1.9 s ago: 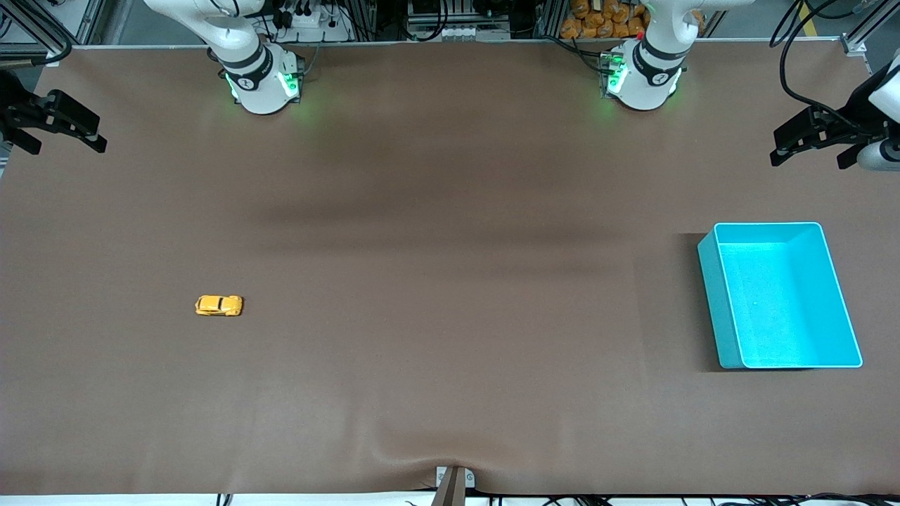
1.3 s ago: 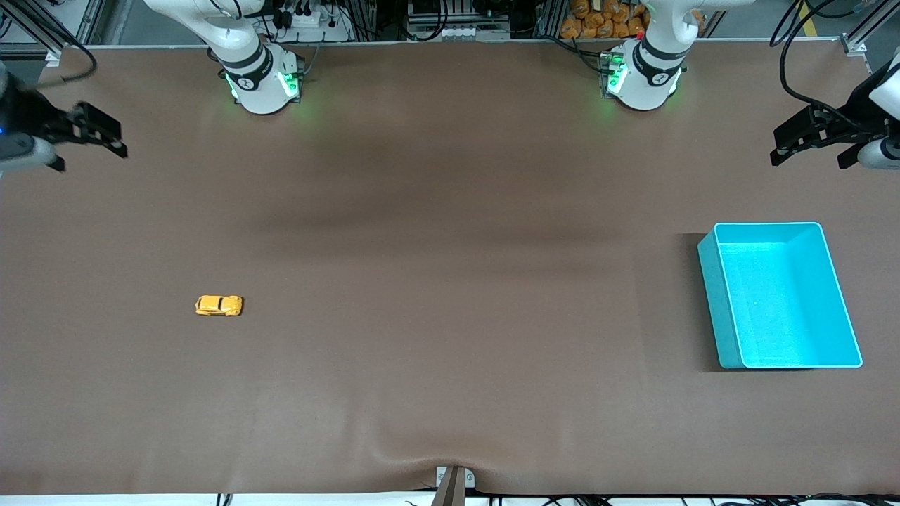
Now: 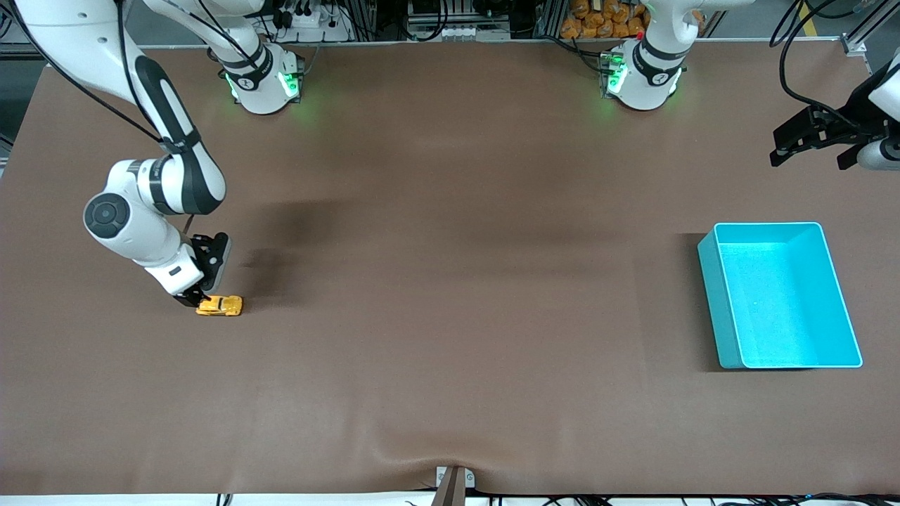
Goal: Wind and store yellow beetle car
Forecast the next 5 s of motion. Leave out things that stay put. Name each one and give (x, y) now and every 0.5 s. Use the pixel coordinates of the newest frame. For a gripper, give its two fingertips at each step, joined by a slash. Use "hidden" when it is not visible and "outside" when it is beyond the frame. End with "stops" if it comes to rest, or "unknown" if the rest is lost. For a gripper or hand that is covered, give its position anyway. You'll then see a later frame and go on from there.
yellow beetle toy car: (219, 305) (219, 305) (219, 304) (216, 304) (209, 306) (182, 306) (139, 304) (97, 301) (99, 300) (239, 306) (475, 302)
robot's right gripper: (205, 298)/(216, 262) (201, 311)/(209, 277) (206, 314)/(213, 287) (212, 311)/(216, 296) (209, 312)/(212, 297) (179, 312)/(183, 297) (121, 311)/(126, 296) (79, 307)/(85, 293) (81, 308)/(89, 287) (70, 317)/(81, 280) (74, 317)/(86, 280)

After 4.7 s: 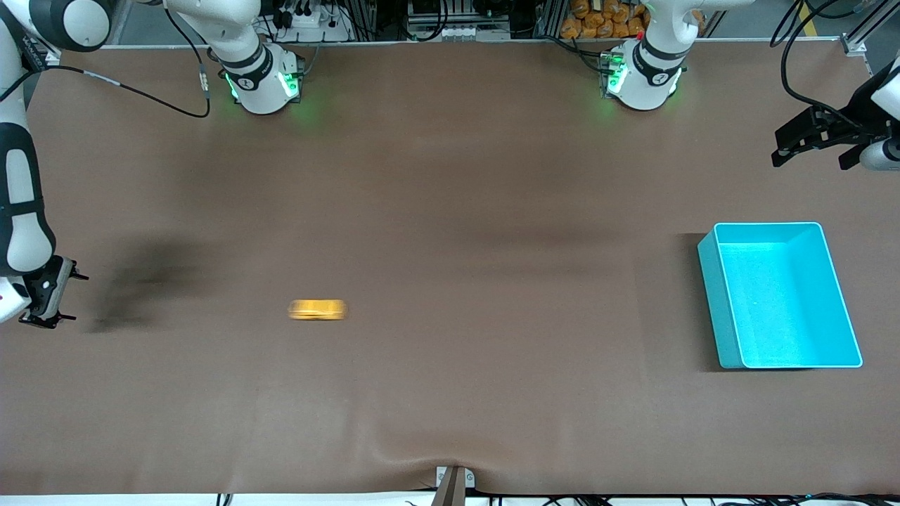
yellow beetle toy car: (318, 309) (621, 294) (660, 277) (662, 275) (662, 275) (662, 275) (662, 275) (662, 275) (662, 275) (665, 276) (694, 279)
robot's left gripper: (777, 161)/(838, 164) (777, 161)/(838, 164) (777, 163)/(838, 165) (789, 186)/(846, 184) (805, 210)/(854, 199) (726, 251)/(765, 234) (676, 264)/(703, 237) (664, 277)/(681, 246) (656, 281)/(669, 250) (654, 282)/(666, 255) (661, 283)/(669, 267)
robot's right gripper: (70, 317)/(82, 280) (74, 319)/(86, 282) (47, 327)/(68, 286) (21, 311)/(60, 270) (12, 297)/(64, 266) (26, 278)/(83, 263) (20, 232)/(81, 226) (32, 191)/(94, 189) (53, 173)/(113, 171) (50, 173)/(110, 172) (56, 164)/(114, 162)

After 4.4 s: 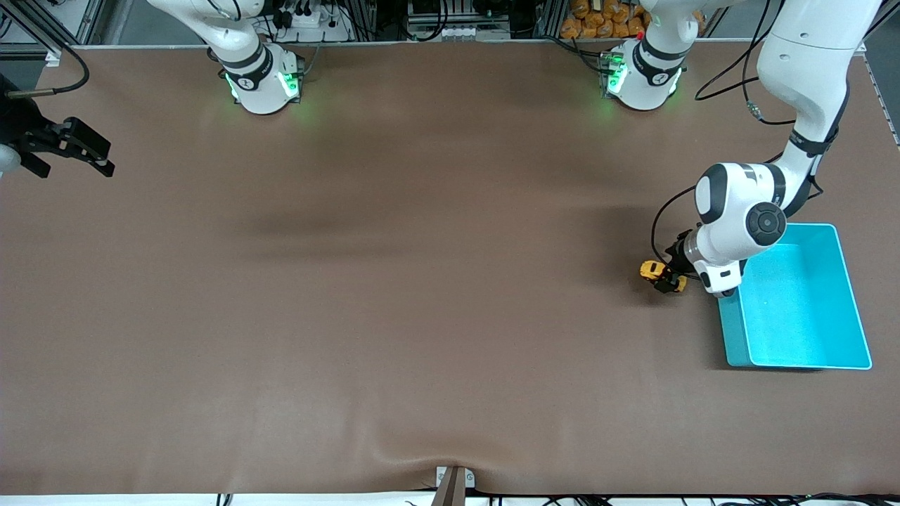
yellow beetle toy car: (662, 275) (691, 278) (719, 281) (747, 284) (764, 288) (780, 292) (782, 296) (767, 298) stops
robot's left gripper: (654, 283)/(667, 254) (659, 282)/(667, 266) (696, 286)/(706, 269) (735, 287)/(751, 273) (776, 281)/(796, 272) (780, 288)/(802, 286) (766, 292)/(786, 291) (752, 295)/(780, 294) (780, 296)/(827, 297) (760, 248)/(815, 248) (762, 189)/(821, 186)
robot's right gripper: (50, 173)/(110, 172) (56, 166)/(115, 164) (51, 162)/(110, 160) (42, 157)/(102, 155) (34, 153)/(95, 151) (31, 152)/(92, 150) (31, 152)/(92, 150) (22, 150)/(84, 149) (16, 149)/(78, 149) (6, 146)/(68, 146) outside/(64, 143)

